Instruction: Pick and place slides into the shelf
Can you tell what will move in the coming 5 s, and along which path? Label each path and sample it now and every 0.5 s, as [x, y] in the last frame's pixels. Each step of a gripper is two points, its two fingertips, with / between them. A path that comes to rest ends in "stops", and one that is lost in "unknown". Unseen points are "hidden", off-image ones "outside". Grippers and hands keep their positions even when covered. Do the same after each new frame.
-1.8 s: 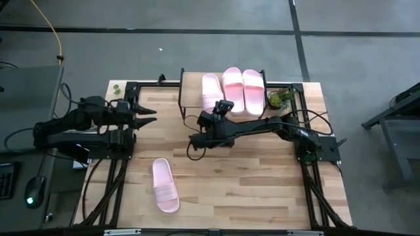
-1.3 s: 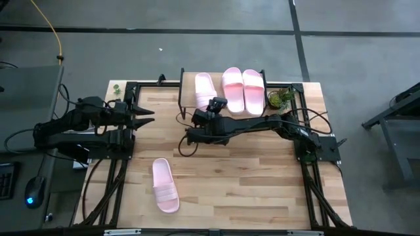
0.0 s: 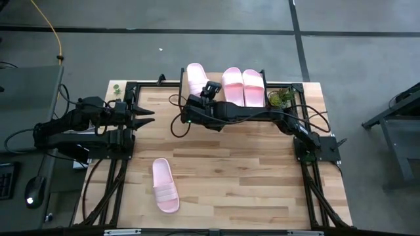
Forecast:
pink slide with ribbed strap: [199, 87] [198, 88] [197, 89] [196, 90] [193, 90] stops
robot's left gripper: [155, 113]/[155, 119] [155, 113]/[155, 119] [155, 113]/[155, 119] [157, 114]/[157, 119] [160, 114]/[160, 119] [160, 114]/[160, 119] [160, 114]/[160, 119] [160, 114]/[160, 119] [160, 114]/[160, 119] [160, 114]/[160, 119] [170, 113]/[171, 118]
robot's right gripper: [204, 88]/[204, 88] [204, 86]/[204, 86] [204, 87]/[204, 87] [202, 89]/[202, 89] [199, 90]/[199, 90] [197, 92]/[197, 92] [195, 96]/[195, 96] [196, 98]/[199, 90] [195, 99]/[198, 90] [194, 104]/[198, 94] [201, 112]/[204, 102]

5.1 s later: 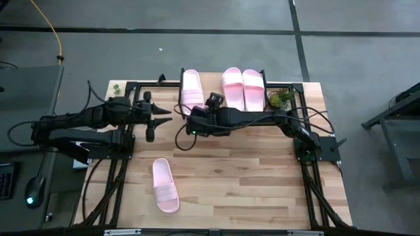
pink slide with ribbed strap: [192, 93] [192, 93] [192, 93] [192, 93] [192, 93] [191, 93] [192, 92] [195, 92] [200, 93] [205, 93] [209, 93]
robot's right gripper: [202, 113]/[206, 103] [208, 115]/[212, 105] [199, 112]/[203, 101] [194, 114]/[197, 104] [194, 106]/[197, 95] [193, 105]/[195, 95] [195, 100]/[196, 98] [201, 97]/[201, 97] [208, 96]/[208, 96] [213, 98]/[213, 98] [218, 98]/[218, 98]

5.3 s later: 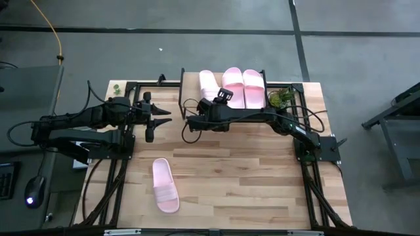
robot's right gripper: [219, 97]/[219, 97] [220, 99]/[220, 99] [221, 97]/[221, 97] [222, 96]/[222, 96] [221, 99]/[223, 96] [220, 102]/[224, 96] [219, 104]/[222, 97] [213, 109]/[215, 101] [209, 111]/[211, 103] [204, 111]/[206, 103] [195, 104]/[197, 96]

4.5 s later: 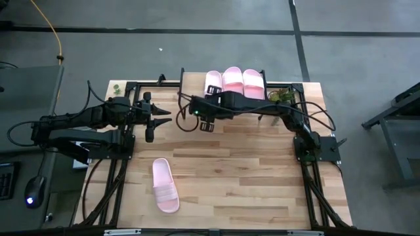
robot's left gripper: [171, 113]/[171, 118] [171, 113]/[171, 118] [171, 113]/[171, 118] [171, 113]/[171, 118] [171, 114]/[171, 118] [171, 113]/[171, 118] [171, 115]/[171, 119] [164, 121]/[163, 126] [158, 132]/[157, 137] [160, 136]/[159, 140] [164, 148]/[163, 152]
robot's right gripper: [204, 111]/[206, 103] [195, 104]/[197, 96] [196, 102]/[198, 95] [203, 103]/[205, 96] [207, 102]/[209, 95] [201, 100]/[203, 93] [195, 114]/[196, 107] [192, 136]/[192, 127] [192, 149]/[191, 141] [190, 155]/[190, 146] [192, 156]/[192, 147]

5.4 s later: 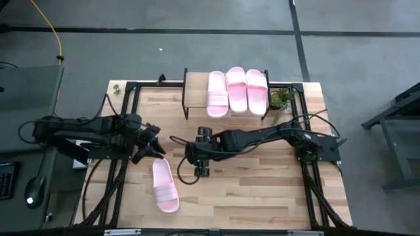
robot's left gripper: [165, 154]/[163, 158] [162, 167]/[160, 170] [164, 167]/[161, 171] [162, 164]/[159, 168] [157, 158]/[155, 163] stops
robot's right gripper: [193, 156]/[194, 147] [192, 165]/[193, 156] [182, 182]/[180, 173] [177, 191]/[175, 182] [174, 191]/[173, 183] [168, 187]/[166, 179] [169, 188]/[168, 181] [171, 193]/[169, 186] [171, 193]/[170, 186] [171, 190]/[170, 187] [171, 188]/[171, 188]

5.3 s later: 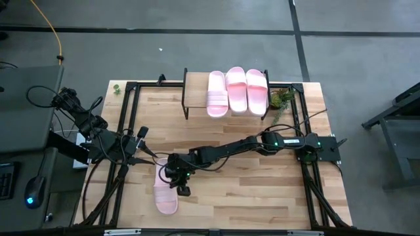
pink slide with ribbed strap: [165, 186] [166, 185] [167, 181] [168, 177] [171, 172] [176, 164] [180, 156] [184, 145] [187, 133] [189, 123] [191, 119]
robot's left gripper: [157, 158]/[155, 163] [157, 158]/[155, 163] [157, 158]/[155, 164] [158, 159]/[155, 164] [158, 159]/[155, 164] [158, 159]/[156, 164] [164, 159]/[162, 164] [161, 159]/[159, 164] [161, 158]/[161, 161] [160, 152]/[161, 154] [159, 147]/[162, 151]
robot's right gripper: [171, 186]/[171, 186] [171, 186]/[171, 186] [172, 184]/[172, 184] [172, 180]/[172, 180] [174, 179]/[174, 179] [174, 174]/[174, 174] [177, 166]/[177, 166] [182, 154]/[182, 154] [185, 138]/[185, 138] [187, 123]/[187, 123] [187, 119]/[187, 119]

